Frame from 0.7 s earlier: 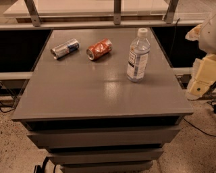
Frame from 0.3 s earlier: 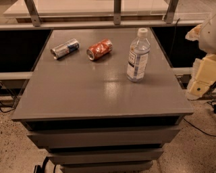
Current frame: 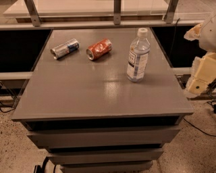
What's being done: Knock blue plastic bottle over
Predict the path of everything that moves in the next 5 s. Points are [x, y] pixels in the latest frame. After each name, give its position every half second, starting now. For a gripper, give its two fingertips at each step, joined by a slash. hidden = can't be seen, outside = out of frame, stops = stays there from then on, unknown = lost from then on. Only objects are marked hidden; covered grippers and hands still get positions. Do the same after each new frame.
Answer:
clear plastic water bottle: [138, 57] [138, 57] [138, 57] [138, 57] [138, 57] [139, 57] [139, 57] [143, 54] [147, 50] [147, 44] [143, 45]
robot gripper: [188, 95]/[185, 36] [179, 88]/[179, 38] [166, 83]/[170, 43] [152, 78]/[159, 45] [143, 75]/[152, 47] [137, 73]/[146, 48] [130, 70]/[140, 50] [134, 64]/[144, 46] [137, 57]/[148, 42] [137, 54]/[144, 36] [132, 57]/[138, 38]

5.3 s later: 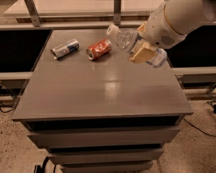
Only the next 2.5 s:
clear plastic water bottle: [139, 47] [140, 53] [140, 60] [139, 67] [137, 72] [136, 75]
robot gripper: [129, 59]/[133, 41] [132, 66]/[132, 48] [134, 72]/[133, 54] [134, 79]/[133, 61] [134, 85]/[133, 67] [134, 88]/[132, 70]

